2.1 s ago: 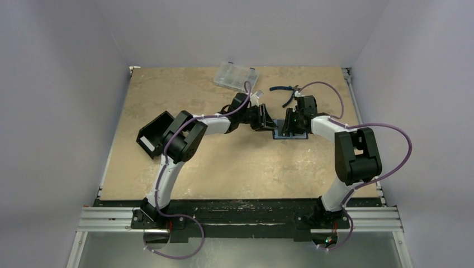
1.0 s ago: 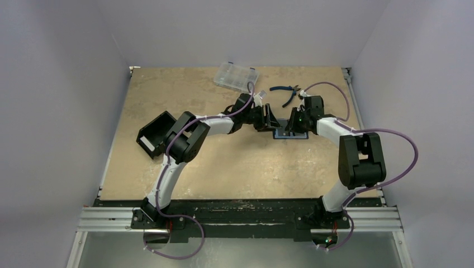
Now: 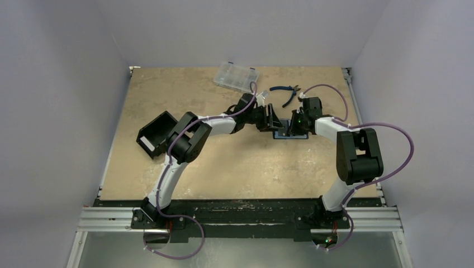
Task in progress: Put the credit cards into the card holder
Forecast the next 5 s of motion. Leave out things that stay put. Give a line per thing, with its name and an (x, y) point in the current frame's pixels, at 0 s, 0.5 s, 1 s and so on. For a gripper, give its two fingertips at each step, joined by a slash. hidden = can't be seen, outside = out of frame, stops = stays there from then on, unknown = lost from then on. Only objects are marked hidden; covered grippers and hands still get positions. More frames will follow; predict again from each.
robot's left gripper: (278, 130)/(284, 127) (277, 132)/(284, 129) (277, 131)/(285, 129) (275, 131)/(284, 129) (280, 132)/(287, 131) (284, 131)/(288, 130) (289, 131)/(295, 130) (290, 131)/(296, 130) (290, 132)/(297, 131) (287, 132)/(294, 132) (292, 127)/(294, 127)
robot's right gripper: (288, 132)/(289, 132) (290, 132)/(290, 132) (290, 132)/(290, 132) (290, 132)/(290, 132) (289, 132)/(289, 132) (288, 129)/(294, 131) (290, 125)/(297, 129) stops

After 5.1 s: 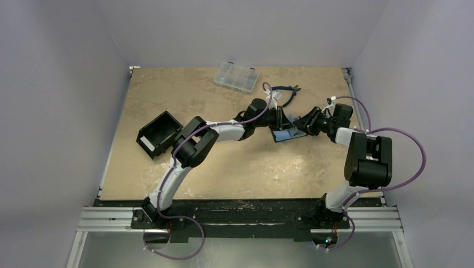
blue card holder: (289, 130) (284, 130) (283, 129) (283, 129) (283, 129) (282, 130) (281, 130) (281, 130) (281, 130) (278, 128) (272, 126)
robot's left gripper: (293, 126)/(295, 127) (288, 127)/(290, 127) (292, 115)/(294, 115) (288, 119)/(290, 119) (293, 115)/(296, 114) (291, 123)/(293, 123) (281, 126)/(283, 125) (280, 126)/(282, 125) (280, 126)/(282, 125) (280, 125)/(282, 124) (259, 110)/(263, 108)
robot's right gripper: (293, 123)/(296, 126) (293, 127)/(293, 128) (291, 128)/(294, 131) (289, 127)/(292, 130) (286, 129)/(288, 131) (286, 130)/(288, 131) (285, 130)/(288, 133) (287, 127)/(289, 128) (288, 127)/(289, 128) (287, 128)/(287, 128) (277, 123)/(277, 123)

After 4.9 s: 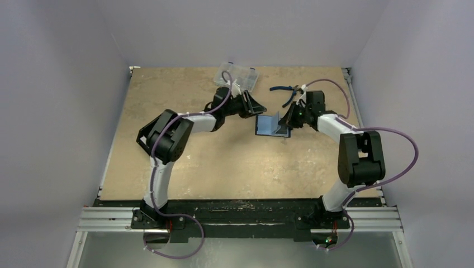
blue card holder: (273, 126) (263, 127) stops
robot's left gripper: (262, 112)/(266, 110) (250, 110)/(254, 109) (252, 116)/(255, 113) (248, 119)/(252, 116) (249, 117)/(252, 114) (248, 118)/(251, 115) (211, 113)/(220, 111) (135, 141)/(156, 128) (139, 151)/(156, 139) (137, 155)/(152, 144) (138, 154)/(149, 146)
robot's right gripper: (279, 123)/(279, 123) (268, 123)/(268, 123) (265, 125)/(267, 126) (264, 126)/(267, 126) (257, 126)/(265, 126) (258, 126)/(273, 126) (256, 125)/(272, 123) (249, 137)/(263, 132) (246, 134)/(258, 129) stops

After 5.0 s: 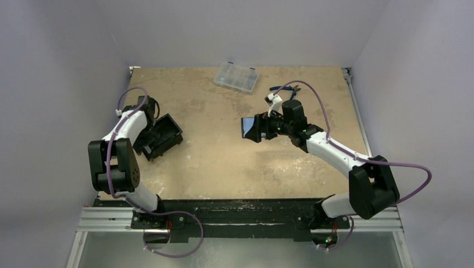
black plastic bin: (159, 137) (159, 138) (158, 139) (152, 140) stops
silver credit card: (146, 146) (144, 147) (144, 148) (140, 147) (144, 131) (168, 97) (234, 111) (250, 127) (253, 130) (255, 129) (258, 127)
robot's left gripper: (138, 154)/(149, 146) (140, 151)/(146, 146) (141, 148)/(144, 146) (141, 143)/(142, 143) (141, 134)/(141, 134) (166, 89)/(166, 89) (229, 116)/(230, 116) (247, 129)/(248, 128) (249, 131)/(249, 130) (252, 130)/(252, 129) (256, 128)/(256, 127)
robot's right gripper: (246, 135)/(258, 130) (246, 135)/(258, 130) (246, 135)/(258, 129) (246, 135)/(258, 130) (245, 135)/(258, 130) (250, 132)/(262, 128) (267, 132)/(271, 132) (269, 126)/(270, 126) stops

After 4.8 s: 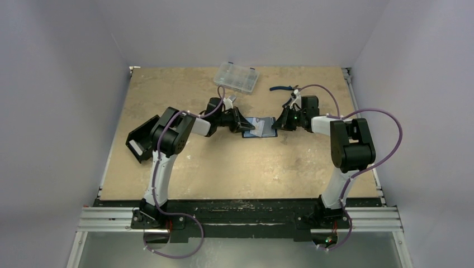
silver credit card: (257, 128) (260, 126) (261, 124) (262, 124) (263, 124) (266, 126) (267, 127) (270, 127) (268, 129) stops
robot's left gripper: (254, 128)/(254, 128) (257, 126)/(258, 126) (257, 125)/(258, 124) (260, 123)/(260, 123) (261, 126)/(261, 126) (263, 127)/(264, 126) (262, 128)/(269, 126) (266, 127)/(274, 127) (262, 129)/(272, 129) (266, 130)/(278, 132) (271, 132)/(282, 137)
robot's right gripper: (272, 126)/(273, 127) (273, 126)/(273, 126) (273, 125)/(273, 125) (272, 126)/(273, 126) (272, 127)/(272, 127) (272, 125)/(274, 126) (274, 126)/(279, 127) (276, 127)/(278, 128) (279, 122)/(286, 124) stops

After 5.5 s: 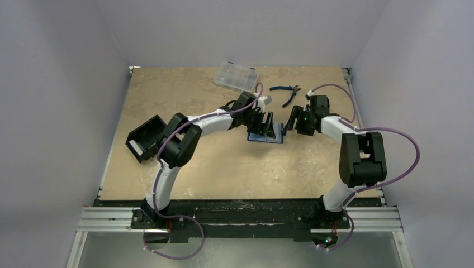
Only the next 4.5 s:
robot's right gripper: (285, 128)/(298, 132) (283, 128)/(291, 129) (282, 130)/(289, 131) (284, 129)/(290, 130) (299, 129)/(307, 132) (276, 121)/(283, 123) (288, 126)/(294, 129) (282, 125)/(288, 127) stops

